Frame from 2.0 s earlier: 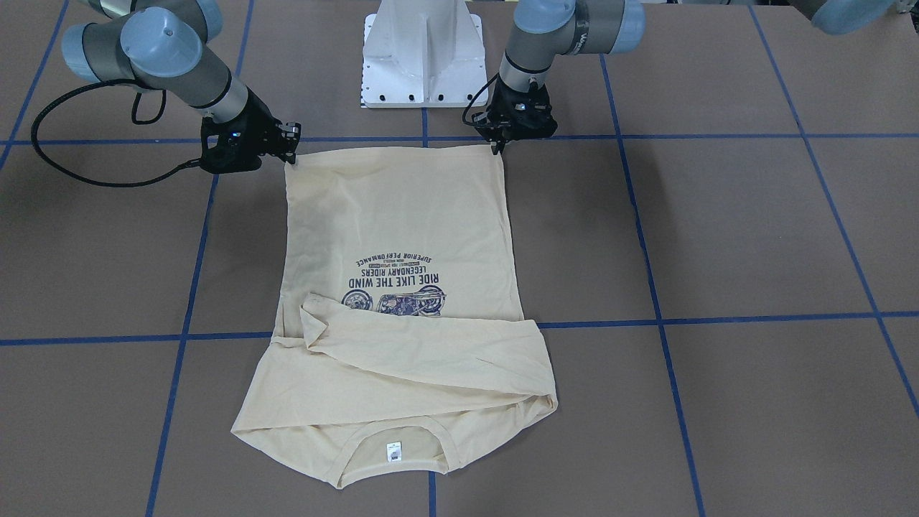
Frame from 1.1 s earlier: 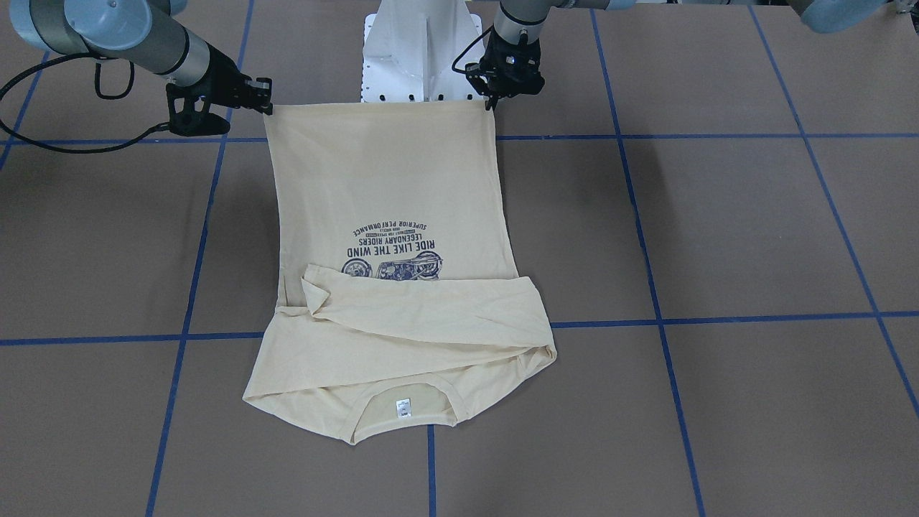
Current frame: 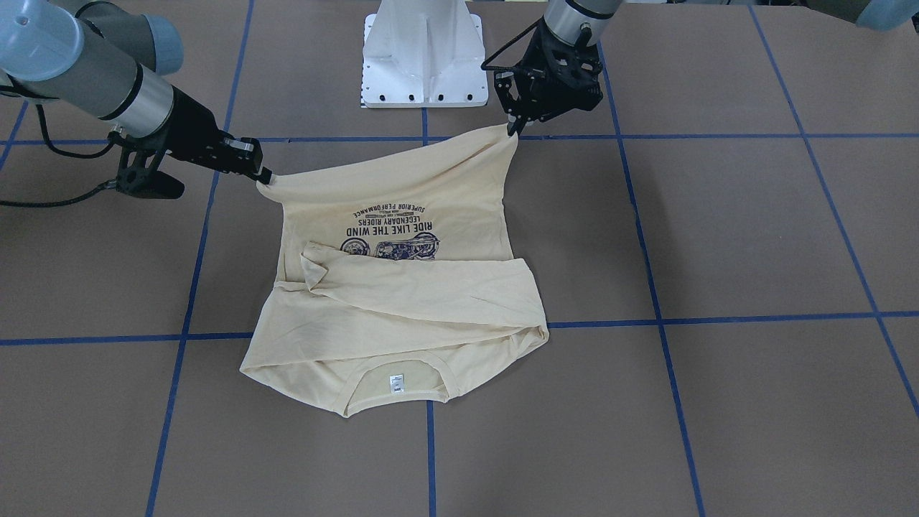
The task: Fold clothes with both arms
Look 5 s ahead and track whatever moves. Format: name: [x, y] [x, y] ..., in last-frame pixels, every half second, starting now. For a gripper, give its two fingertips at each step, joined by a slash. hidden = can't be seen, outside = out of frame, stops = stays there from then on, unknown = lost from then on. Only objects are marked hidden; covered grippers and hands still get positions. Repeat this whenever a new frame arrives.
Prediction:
cream T-shirt: [395, 284] [396, 300] [396, 311] [396, 313] stops
robot's left gripper: [512, 136]/[510, 136] [524, 233]/[522, 232] [535, 242]/[534, 242] [536, 234]/[535, 233] [537, 248]/[536, 247] [526, 281]/[525, 281] [523, 322]/[522, 322] [538, 354]/[537, 354] [544, 357]/[543, 357] [544, 357]/[543, 357] [537, 356]/[536, 356]
robot's right gripper: [269, 180]/[268, 180] [264, 254]/[262, 254] [268, 276]/[266, 276] [252, 286]/[250, 285] [254, 297]/[253, 297] [268, 323]/[266, 323] [270, 353]/[269, 353] [272, 371]/[270, 371] [267, 376]/[266, 375] [267, 374]/[265, 374] [280, 365]/[279, 365]

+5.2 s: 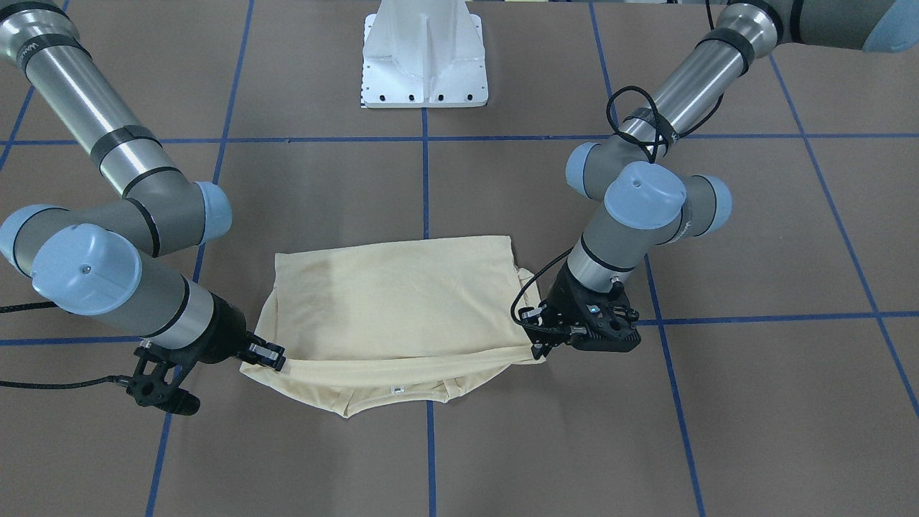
cream T-shirt: [398, 320] [398, 320] [398, 320] [398, 320] [398, 320] [398, 320] [398, 320] [398, 320] [406, 290] [415, 259] [424, 228]
robot's left gripper: [537, 354]/[536, 354] [552, 350]/[522, 348] [567, 334]/[516, 328] [562, 313]/[508, 306] [558, 305]/[503, 298] stops
robot's right gripper: [282, 363]/[281, 363] [294, 366]/[270, 359] [290, 342]/[245, 334] [305, 289]/[263, 282] [303, 271]/[262, 263] [314, 263]/[276, 256] [307, 260]/[288, 255] [297, 254]/[296, 254] [340, 205]/[338, 204] [402, 131]/[401, 131] [431, 101]/[423, 99]

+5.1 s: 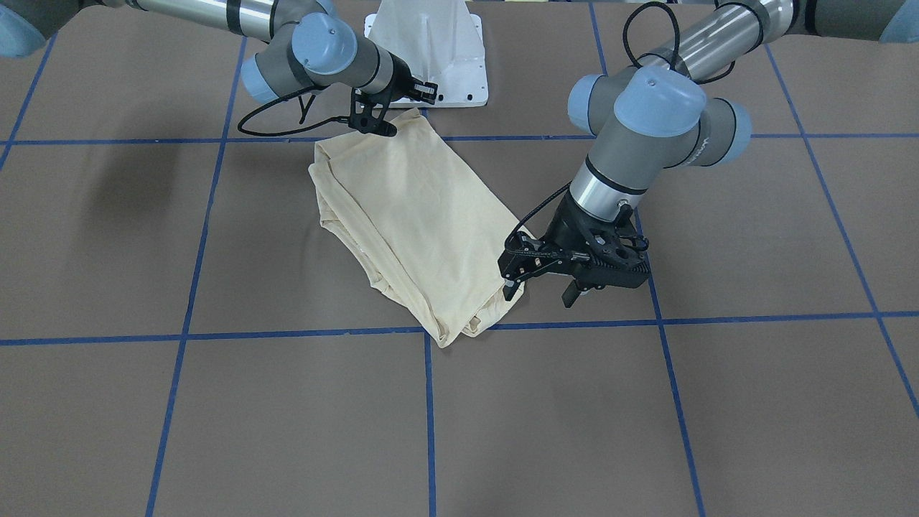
cream T-shirt: [425, 224] [425, 224] [425, 224] [425, 224] [425, 224] [425, 224] [425, 224] [425, 224] [427, 240] [430, 257] [435, 275]
robot's left gripper: [562, 304]/[507, 297] [561, 295]/[508, 289] [549, 252]/[504, 251] [549, 243]/[508, 242] [550, 250]/[511, 249] [549, 255]/[517, 256] [540, 257]/[521, 257] [529, 256]/[528, 256] [527, 273]/[526, 273] [513, 318]/[512, 318] [498, 356]/[496, 356]
robot's right gripper: [433, 102]/[422, 99] [418, 163]/[381, 154] [366, 220]/[326, 216] [357, 232]/[316, 229] [356, 234]/[315, 230] [356, 234]/[315, 231] [354, 236]/[312, 232] [349, 239]/[309, 235] [341, 244]/[300, 239] [335, 248]/[295, 243] [324, 251]/[284, 245]

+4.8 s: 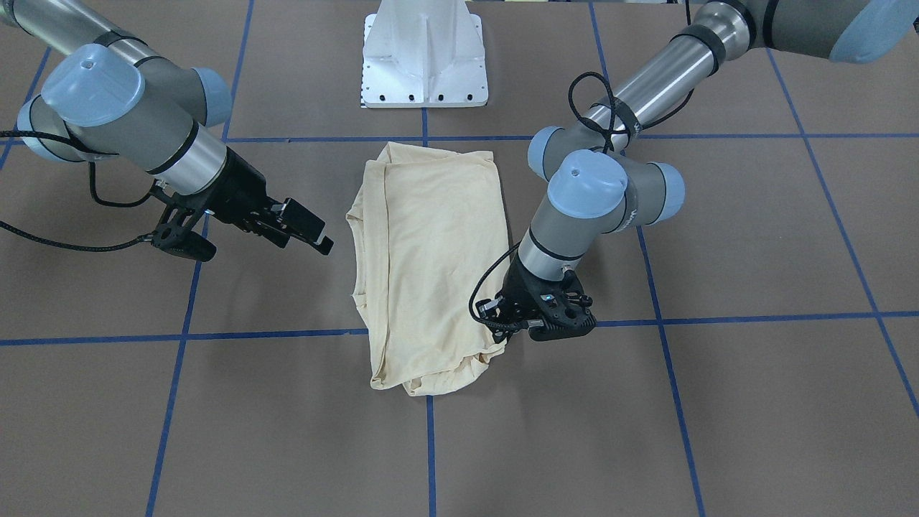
cream T-shirt: [431, 266] [441, 286] [445, 292] stops
robot's left gripper: [500, 341]/[499, 341] [510, 375]/[509, 375] [535, 389]/[516, 393] [584, 395]/[531, 400] [619, 343]/[565, 342] [642, 305]/[586, 301] [653, 302]/[598, 299] stops
robot's right gripper: [329, 250]/[289, 244] [323, 251]/[283, 245] [323, 252]/[283, 246] [329, 250]/[287, 248] [381, 242]/[333, 244] [414, 210]/[366, 220] [428, 184]/[388, 201] [420, 188]/[395, 202] [414, 190]/[395, 201] [408, 195]/[397, 201] [400, 202]/[400, 202]

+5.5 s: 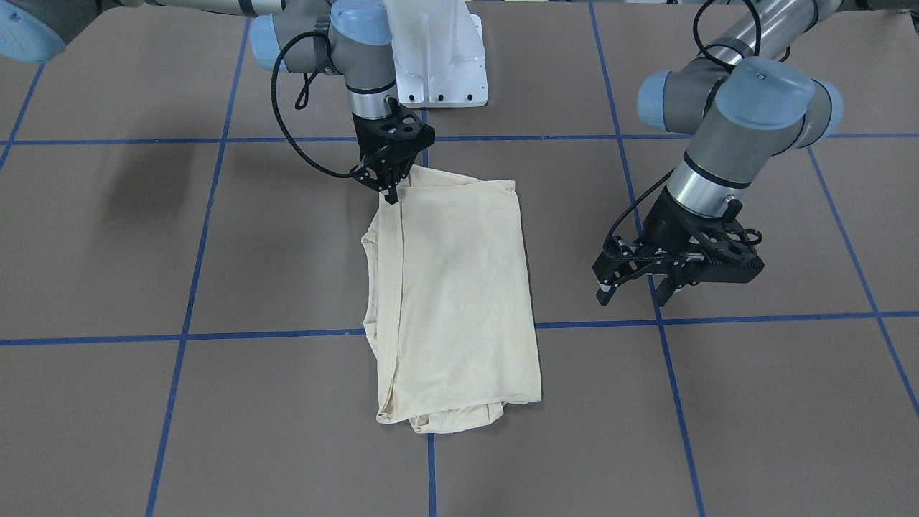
robot's right gripper: [392, 203]/[391, 203] [376, 193]/[375, 193] [370, 187]/[369, 187] [363, 181]/[362, 181] [371, 183]/[345, 191] [385, 199]/[338, 215] [386, 221]/[339, 235] [382, 227]/[336, 241] [377, 234]/[331, 247] [361, 248]/[313, 260] [342, 261]/[292, 273]

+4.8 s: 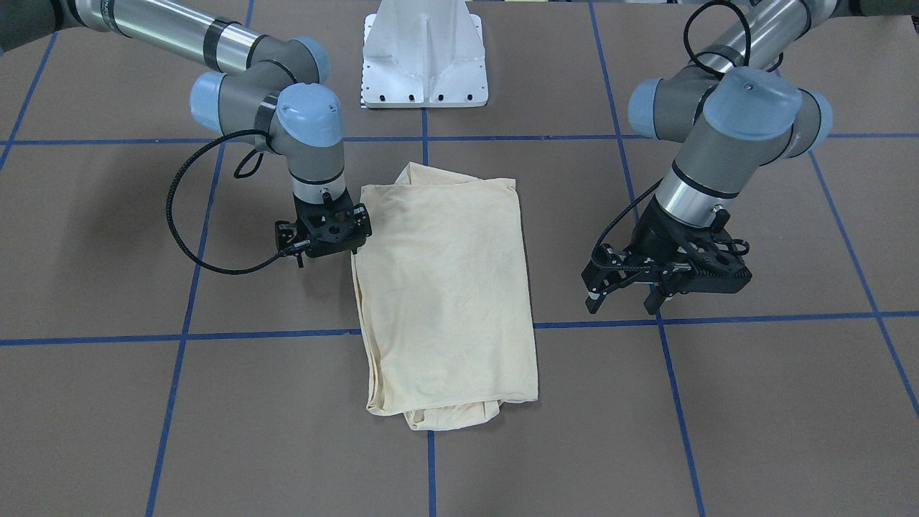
robot's left gripper: [645, 312]/[591, 310] [644, 313]/[590, 311] [635, 303]/[583, 302] [562, 241]/[521, 240] [517, 191]/[482, 191] [513, 187]/[479, 189] [516, 191]/[482, 193] [519, 193]/[485, 196] [518, 195]/[485, 198] [508, 198]/[487, 199] [502, 199]/[493, 200]
robot's right gripper: [349, 254]/[300, 266] [348, 266]/[295, 279] [365, 246]/[312, 257] [366, 225]/[313, 230] [373, 217]/[322, 220] stops

